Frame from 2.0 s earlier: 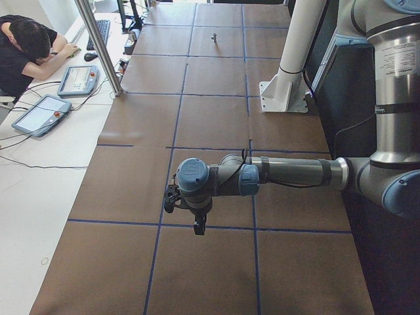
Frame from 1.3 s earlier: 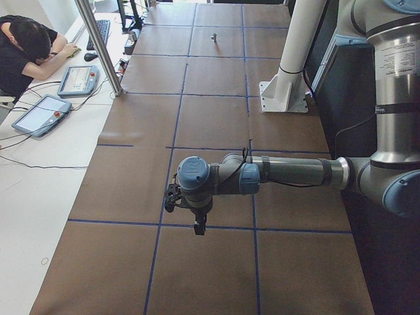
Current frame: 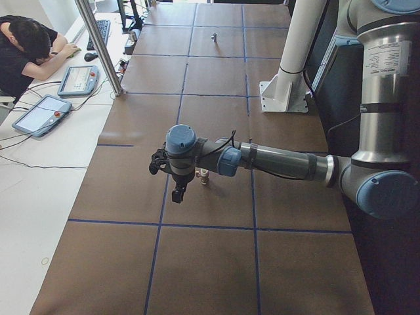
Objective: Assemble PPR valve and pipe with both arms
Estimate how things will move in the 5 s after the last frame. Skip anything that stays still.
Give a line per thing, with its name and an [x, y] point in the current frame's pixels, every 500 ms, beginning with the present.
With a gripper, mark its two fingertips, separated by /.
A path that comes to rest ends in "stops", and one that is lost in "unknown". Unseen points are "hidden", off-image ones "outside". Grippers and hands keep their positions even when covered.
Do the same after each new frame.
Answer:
white and brass PPR valve: [204, 176] [204, 176] [204, 176] [204, 176] [204, 176] [204, 176] [201, 166] [198, 156] [191, 123] [198, 102] [204, 89]
robot's left gripper: [180, 200]/[189, 180] [190, 185]/[195, 166] [197, 181]/[201, 163] [202, 181]/[205, 164] [205, 182]/[208, 166] [207, 180]/[208, 170] [206, 175]/[207, 167] [198, 152]/[200, 145] [194, 120]/[197, 114] [202, 97]/[204, 91] [208, 90]/[209, 85]

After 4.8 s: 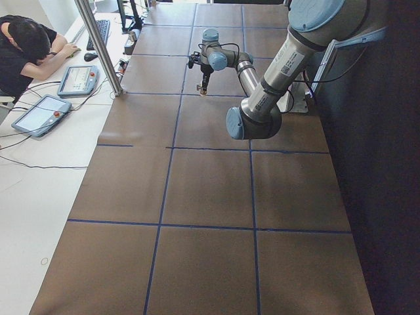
robot's left gripper: [206, 90]/[208, 85] [210, 91]/[211, 86] [210, 92]/[212, 85] [205, 88]/[208, 78] [190, 107]/[196, 96] [168, 158]/[178, 144] [181, 212]/[189, 191] [189, 225]/[195, 202] stops
robot's right gripper: [214, 1]/outside [214, 1]/outside [214, 1]/outside [214, 1]/outside [214, 4]/outside [210, 8]/[207, 3] [208, 12]/[207, 8] [213, 25]/[212, 20] [216, 36]/[214, 31] [217, 41]/[214, 36] [217, 41]/[215, 36]

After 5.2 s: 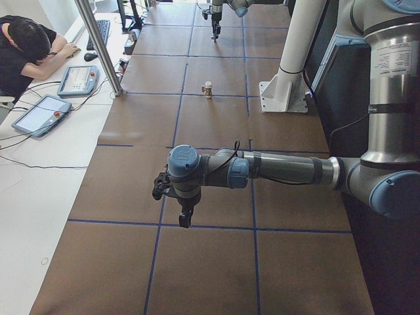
small metal pipe fitting: [214, 37] [214, 37] [206, 38] [198, 40] [199, 48] [203, 60] [205, 70] [206, 77] stops
robot's right gripper: [217, 41]/[215, 36] [215, 39]/[214, 38] [209, 37]/[208, 36] [198, 40]/[197, 38] [198, 46]/[197, 45] [205, 59]/[204, 57] [206, 71]/[204, 68] [204, 75]/[202, 72] [207, 77]/[205, 74] stops

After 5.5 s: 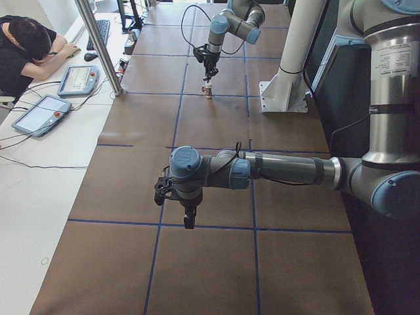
robot's right gripper: [206, 78]/[205, 75] [207, 78]/[205, 75] [208, 79]/[206, 76] [209, 80]/[207, 77] [209, 80]/[207, 77] [209, 80]/[207, 78] [209, 81]/[207, 78] [209, 81]/[207, 78] [209, 83]/[206, 78] [210, 82]/[204, 73] [195, 67]/[190, 59]

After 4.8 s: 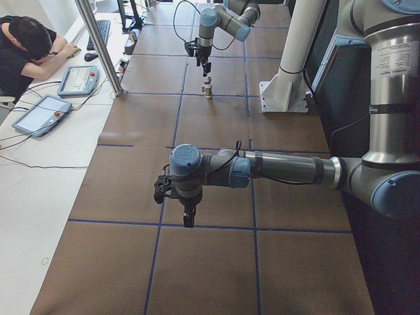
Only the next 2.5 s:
robot's left gripper: [192, 224]/[194, 201] [193, 229]/[196, 206] stops
robot's right gripper: [202, 74]/[196, 65] [183, 51]/[178, 44] [179, 28]/[175, 22] [198, 13]/[196, 8] [216, 8]/[214, 4] [216, 8]/[214, 3]

